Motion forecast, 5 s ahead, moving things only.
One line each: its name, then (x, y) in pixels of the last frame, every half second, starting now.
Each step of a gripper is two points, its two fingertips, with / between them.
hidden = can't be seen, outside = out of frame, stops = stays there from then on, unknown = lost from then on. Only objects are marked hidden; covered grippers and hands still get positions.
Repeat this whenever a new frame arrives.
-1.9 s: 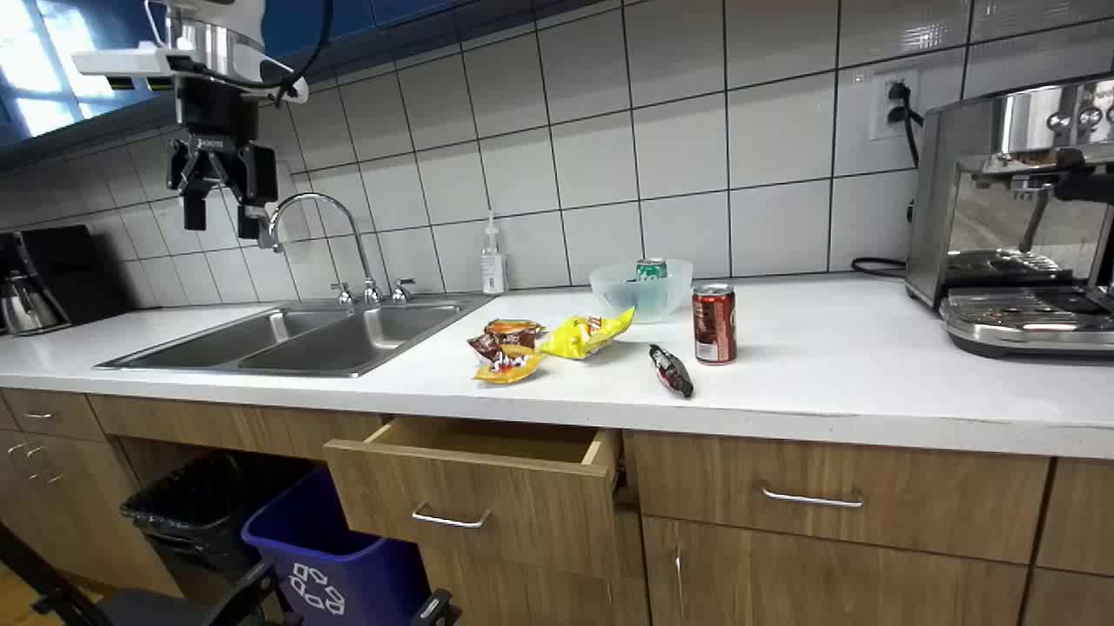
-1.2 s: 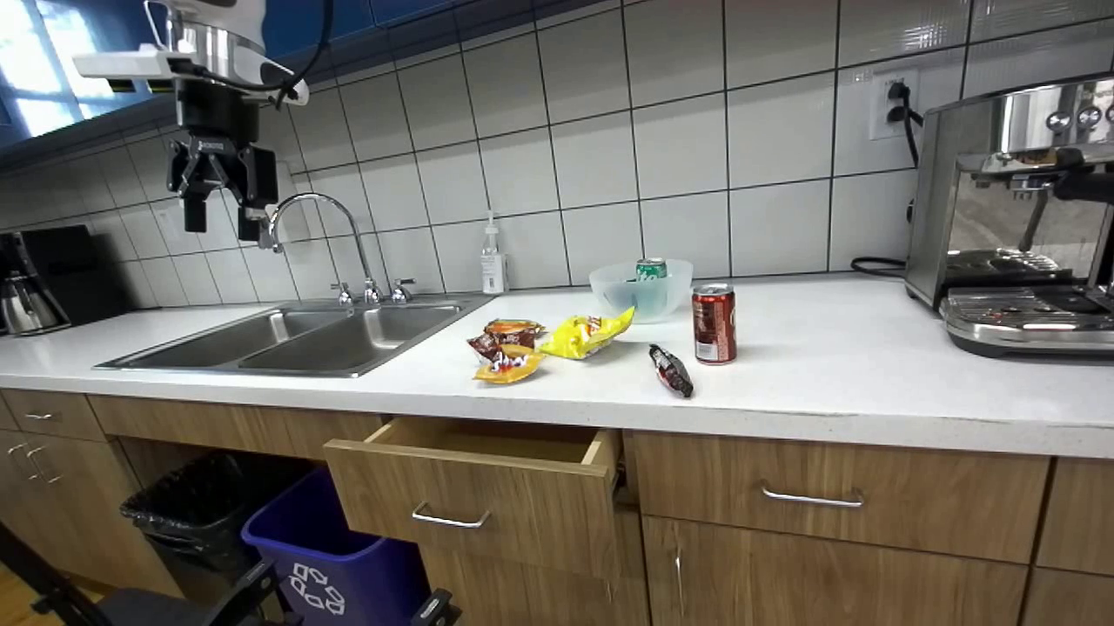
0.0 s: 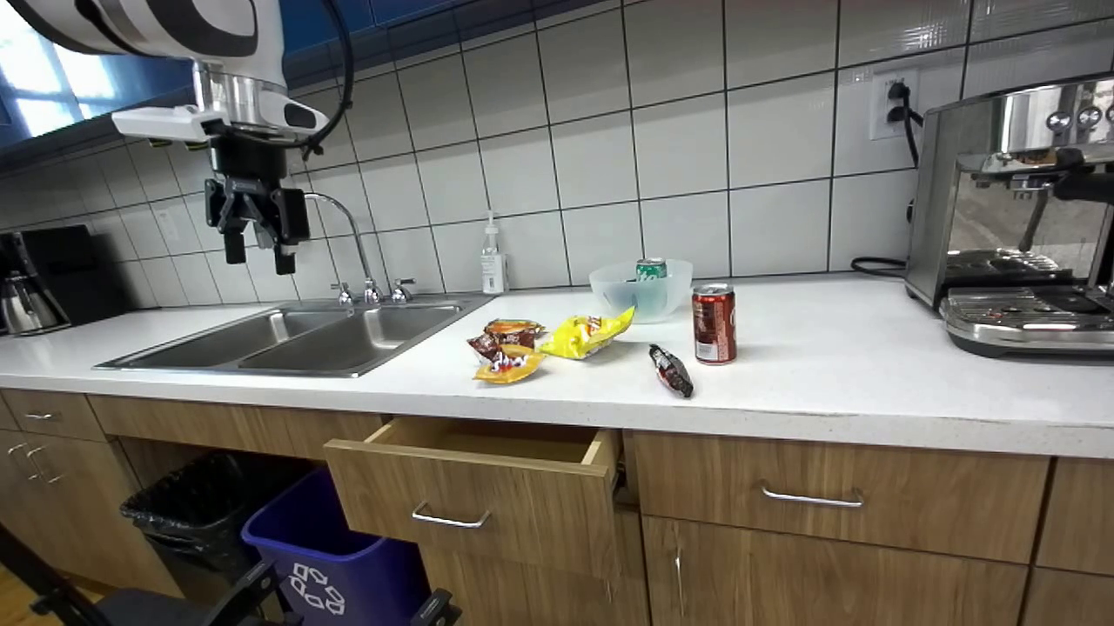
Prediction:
gripper: (290, 272)/(241, 263) (310, 285)/(262, 278) (343, 294)/(294, 290) (373, 308)/(325, 305) (397, 319)/(349, 318) (410, 334)/(363, 331) (427, 353)/(380, 351) (440, 372)/(392, 372) (445, 385)/(396, 385) (452, 405)/(404, 405) (457, 423)/(410, 421)

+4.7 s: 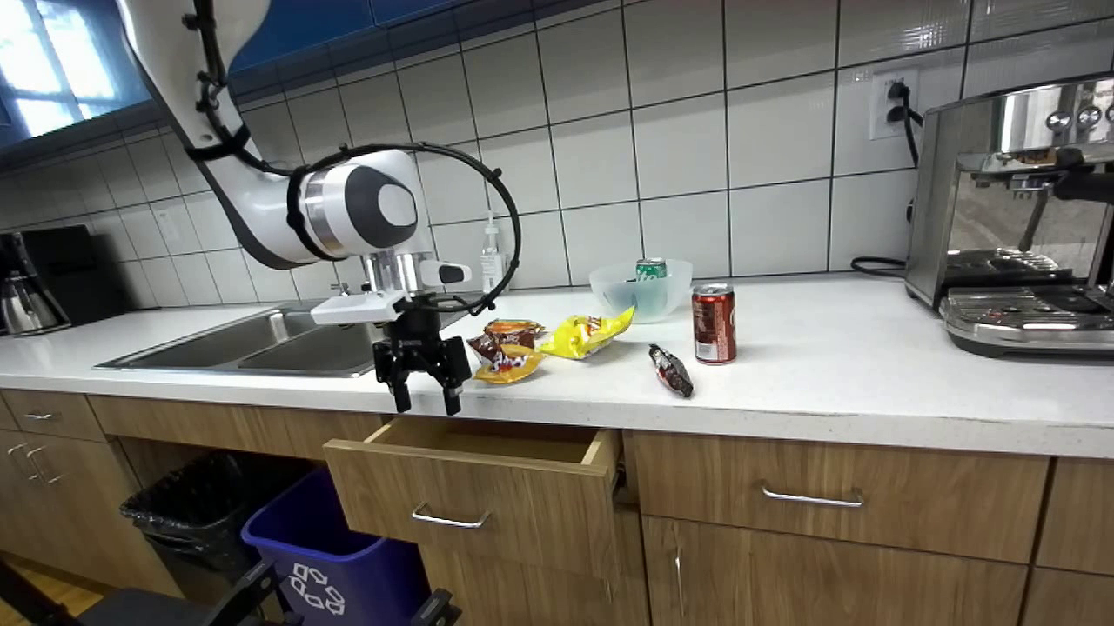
wooden drawer with metal handle: (479, 489) (479, 489) (479, 489) (479, 489) (479, 489) (476, 493) (469, 502) (461, 512) (453, 519) stops
gripper: (454, 412)/(406, 411) (459, 428)/(412, 425) (469, 438)/(424, 433) (481, 452)/(437, 446) (482, 457)/(438, 451) (473, 456)/(430, 450) (462, 467)/(420, 459) (448, 479)/(406, 470) (420, 499)/(379, 489) (401, 501)/(361, 490) (383, 472)/(349, 458)

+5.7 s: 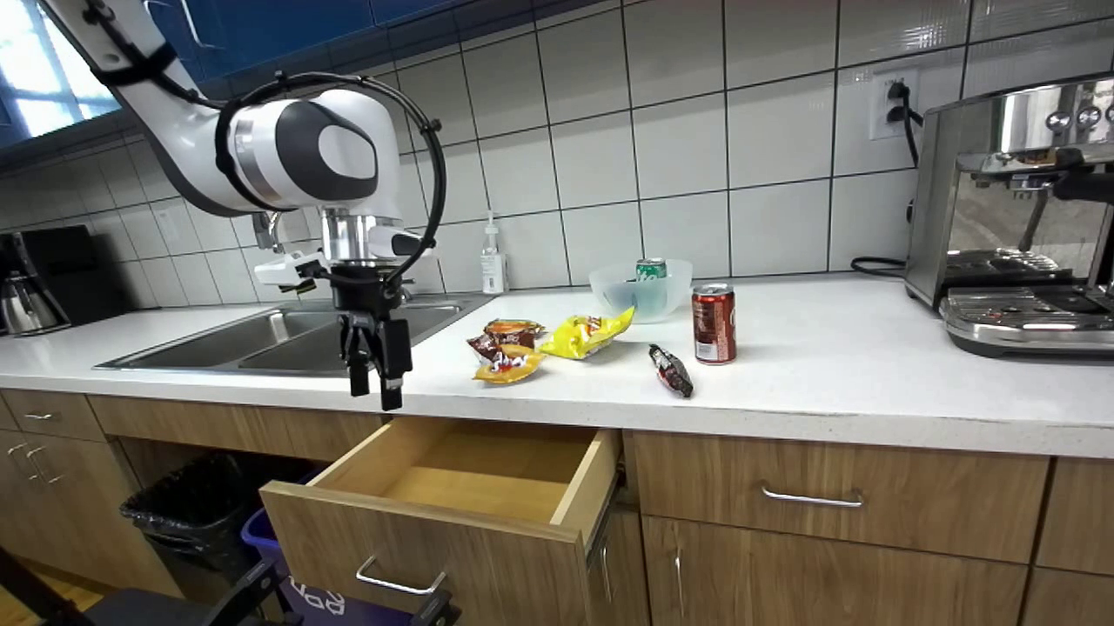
gripper: (394, 408)/(360, 396) (424, 362)/(387, 354) (464, 343)/(420, 339) (495, 338)/(445, 338) (510, 338)/(458, 342) (519, 340)/(466, 344) (525, 340)/(472, 344) (518, 348)/(487, 351) (507, 354)/(506, 354) (505, 352)/(504, 352) (498, 337)/(497, 337)

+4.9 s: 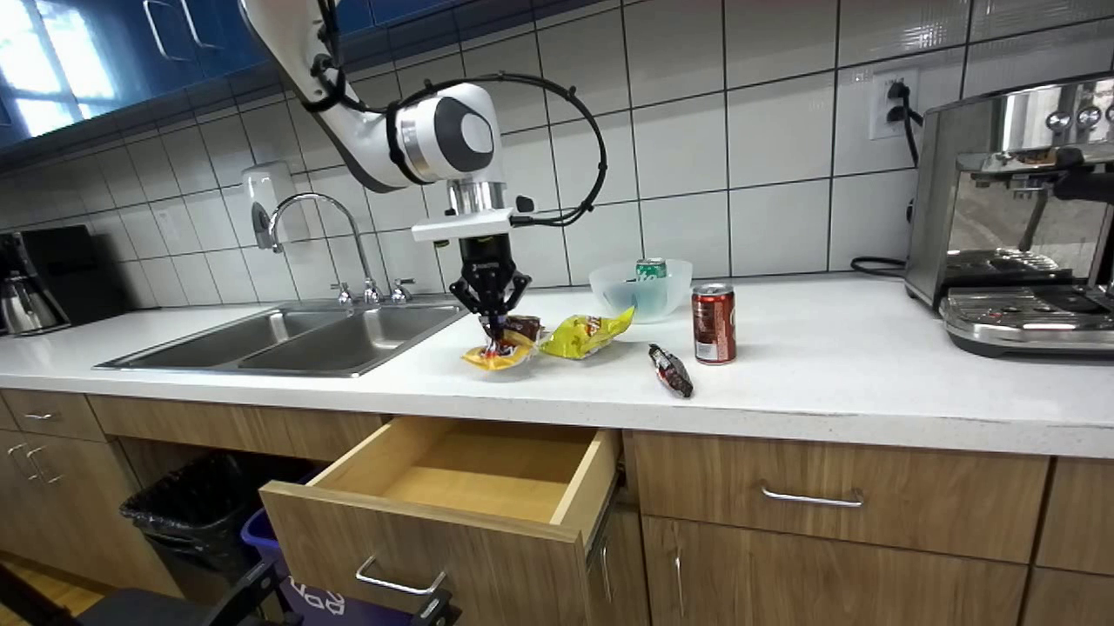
brown and orange chip bag: (503, 344) (482, 339) (451, 366) (422, 398) (408, 421) (402, 438) (401, 451) (408, 456) (418, 472) (429, 491) (434, 496)
gripper: (500, 339)/(499, 339) (476, 332)/(476, 332) (441, 357)/(440, 357) (416, 390)/(415, 390) (401, 413)/(401, 413) (396, 429)/(396, 429) (397, 441)/(396, 441) (403, 447)/(402, 447) (410, 447)/(410, 447) (414, 446)/(410, 446) (436, 434)/(403, 432)

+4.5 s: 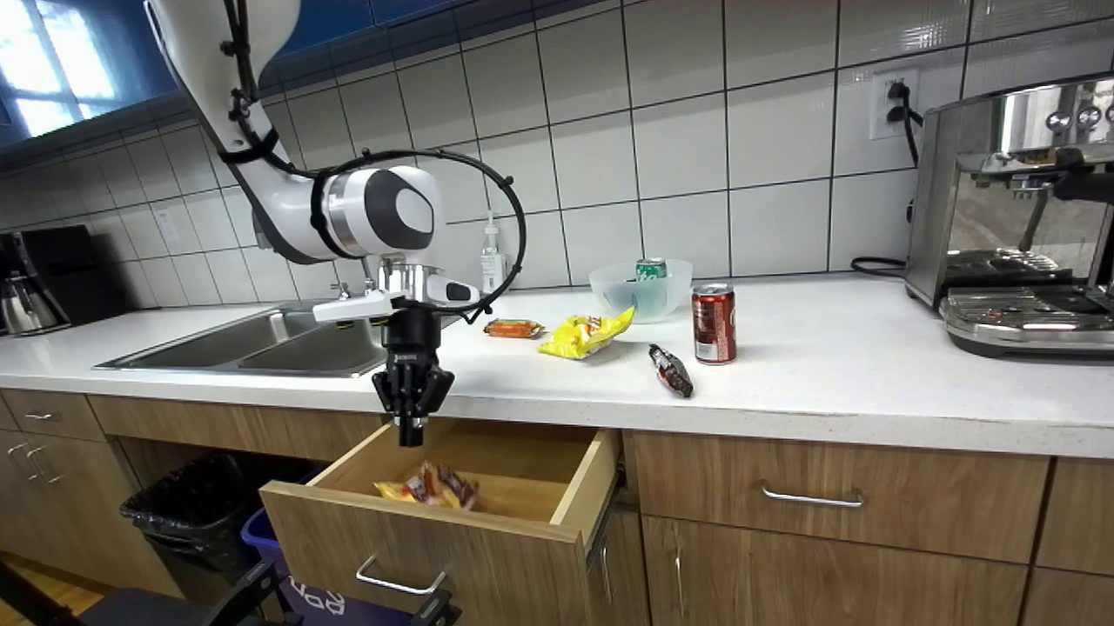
gripper: (415, 446)/(409, 446) (438, 431)/(403, 430) (453, 389)/(402, 393) (453, 368)/(404, 371) (457, 347)/(414, 348) (471, 335)/(433, 335) (497, 327)/(463, 326) (518, 324)/(489, 320) (541, 322)/(515, 315) (565, 324)/(543, 314) (578, 329)/(561, 316)

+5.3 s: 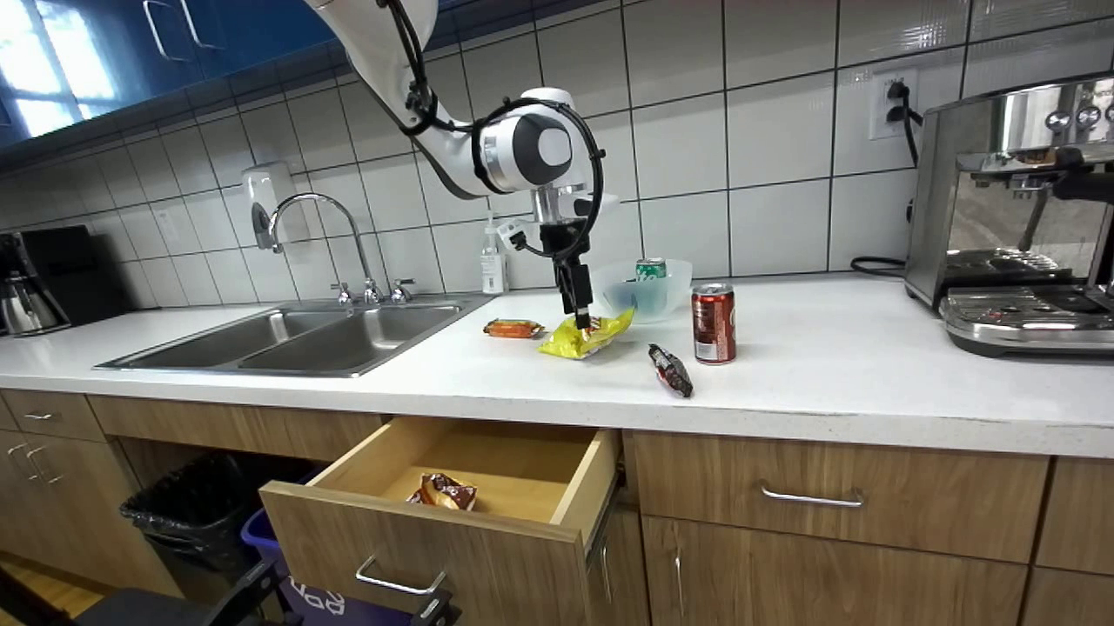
yellow chip bag: (585, 336) (585, 334) (587, 332) (590, 330) (590, 327) (582, 322) (569, 312) (549, 312) (525, 327) (502, 344) (481, 376)
gripper: (586, 328)/(571, 315) (592, 329)/(577, 315) (593, 325)/(579, 311) (591, 327)/(584, 319) (588, 322)/(587, 322) (580, 318)/(580, 318) (566, 306)/(566, 306) (546, 304)/(545, 303) (520, 319)/(520, 319) (498, 334)/(498, 333) (478, 366)/(477, 365)

